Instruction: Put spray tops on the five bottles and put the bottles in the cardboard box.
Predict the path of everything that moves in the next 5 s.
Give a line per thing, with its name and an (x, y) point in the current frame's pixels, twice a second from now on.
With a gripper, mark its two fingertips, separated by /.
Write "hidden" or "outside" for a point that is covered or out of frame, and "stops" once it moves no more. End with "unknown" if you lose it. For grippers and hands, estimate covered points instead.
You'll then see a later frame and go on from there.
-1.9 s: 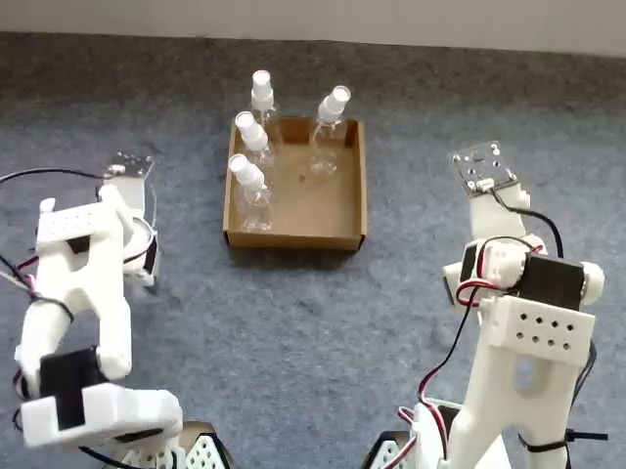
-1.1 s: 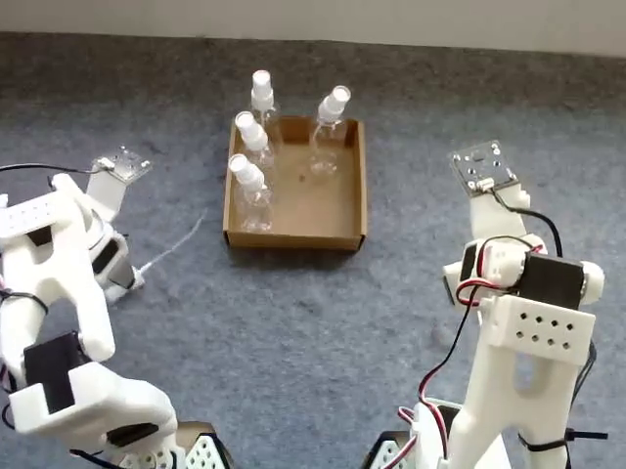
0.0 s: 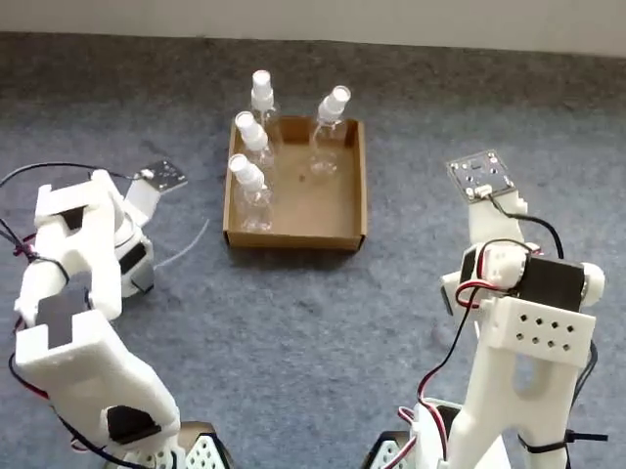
white spray top with tube: (138, 273) (121, 290) (131, 290) (131, 290) (162, 277) (194, 265) (218, 248) (218, 248) (218, 248) (193, 256) (167, 263)
left gripper: (110, 274)/(129, 290) (106, 283)/(132, 278) (98, 266)/(140, 262) (65, 274)/(96, 291) (115, 271)/(143, 288) (165, 268)/(190, 284) (184, 252)/(210, 270) (184, 244)/(211, 262) (200, 250)/(229, 266) (178, 265)/(205, 274) (156, 279)/(181, 283)

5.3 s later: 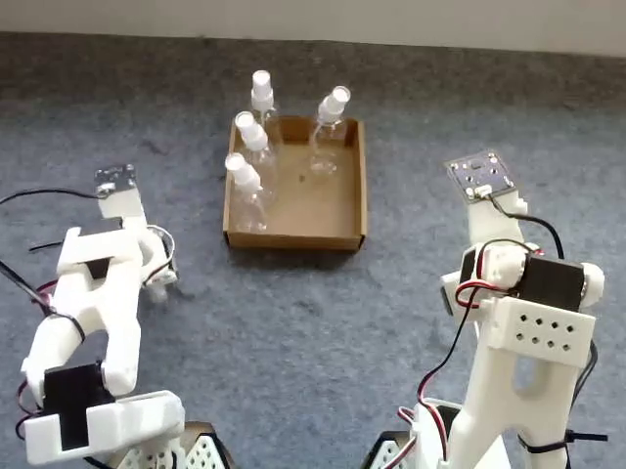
white spray top with tube: (152, 268) (168, 279) (161, 285) (161, 285) (161, 285) (159, 287) (135, 258) (111, 229) (151, 204) (208, 181) (264, 172)
clear plastic bottle: hidden hidden hidden hidden hidden hidden hidden (460, 342) (413, 309) (355, 268) (351, 273)
left gripper: (143, 288)/(166, 288) (163, 291)/(194, 284) (145, 273)/(177, 277) (142, 278)/(156, 316) (161, 281)/(166, 319) (164, 291)/(166, 313) (133, 257)/(144, 273) (102, 224)/(123, 234) (140, 181)/(171, 189) (195, 136)/(236, 143) (253, 128)/(292, 137)
right gripper: (479, 335)/(520, 322) (479, 335)/(520, 322) (479, 335)/(520, 322) (479, 335)/(520, 322) (479, 335)/(520, 322) (479, 335)/(520, 322) (464, 338)/(504, 322) (448, 341)/(488, 322) (393, 309)/(435, 286) (329, 267)/(372, 239) (323, 269)/(366, 242)

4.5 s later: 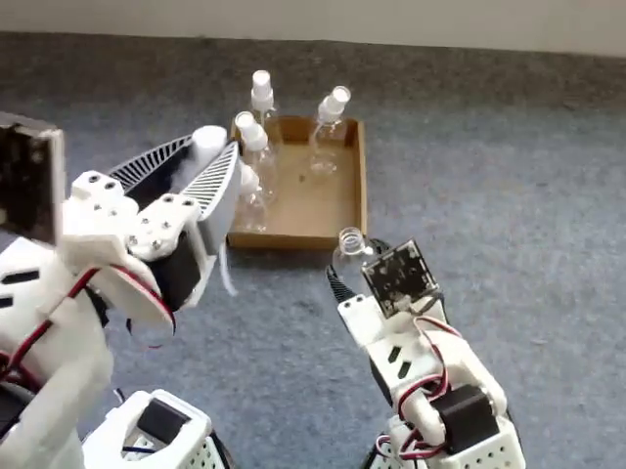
white spray top with tube: (208, 181) (264, 172) (319, 163) (348, 174) (354, 186) (360, 198) (362, 205) (361, 201) (350, 172) (329, 128) (321, 140)
clear plastic bottle: (355, 268) (351, 273) (347, 278) (349, 277) (357, 267) (365, 258) (368, 254) (365, 247) (353, 218) (333, 172) (326, 182)
left gripper: (195, 136)/(236, 143) (253, 128)/(292, 137) (312, 121)/(348, 131) (338, 138)/(371, 150) (335, 156)/(368, 170) (333, 174)/(365, 189) (338, 177)/(368, 192) (308, 186)/(340, 197) (198, 189)/(232, 195) (70, 221)/(100, 205) (83, 216)/(111, 203)
right gripper: (329, 267)/(372, 239) (323, 269)/(366, 242) (316, 272)/(361, 244) (317, 269)/(362, 241) (324, 258)/(370, 229) (332, 248)/(377, 218) (335, 245)/(381, 214) (333, 235)/(380, 210) (323, 202)/(370, 184) (306, 161)/(349, 143) (298, 165)/(341, 150)

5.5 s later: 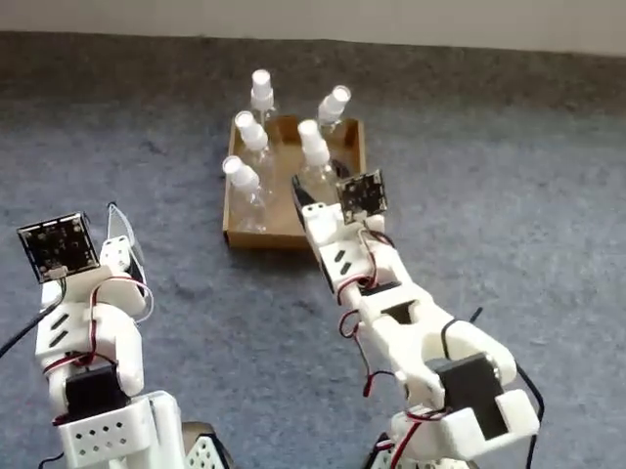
white spray top with tube: (316, 151) (315, 157) (318, 157) (320, 157) (323, 156) (327, 156) (323, 163) (320, 167) hidden hidden (320, 167)
left gripper: (83, 216)/(111, 203) (84, 215)/(112, 203) (89, 214)/(118, 204) (94, 213)/(123, 204) stops
right gripper: (295, 176)/(335, 160) (294, 180)/(334, 165) (296, 179)/(336, 164) (298, 178)/(339, 164) (300, 177)/(343, 162) (302, 175)/(350, 160) (297, 173)/(357, 157) (291, 157)/(359, 140) (291, 124)/(369, 105) (320, 124)/(376, 109) (361, 189)/(373, 185)

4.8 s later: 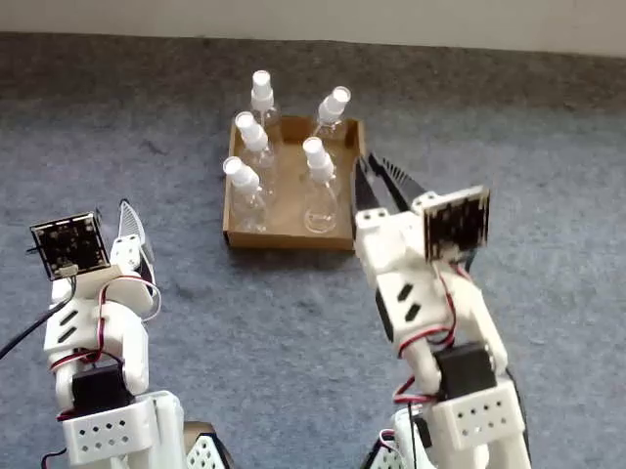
left gripper: (96, 209)/(124, 200) (93, 220)/(121, 210) (104, 261)/(130, 253) (116, 303)/(139, 297) (127, 344)/(148, 340) stops
right gripper: (358, 158)/(372, 153) (365, 235)/(375, 233) (376, 267)/(387, 264) (387, 298)/(399, 296) (398, 329)/(411, 328) stops

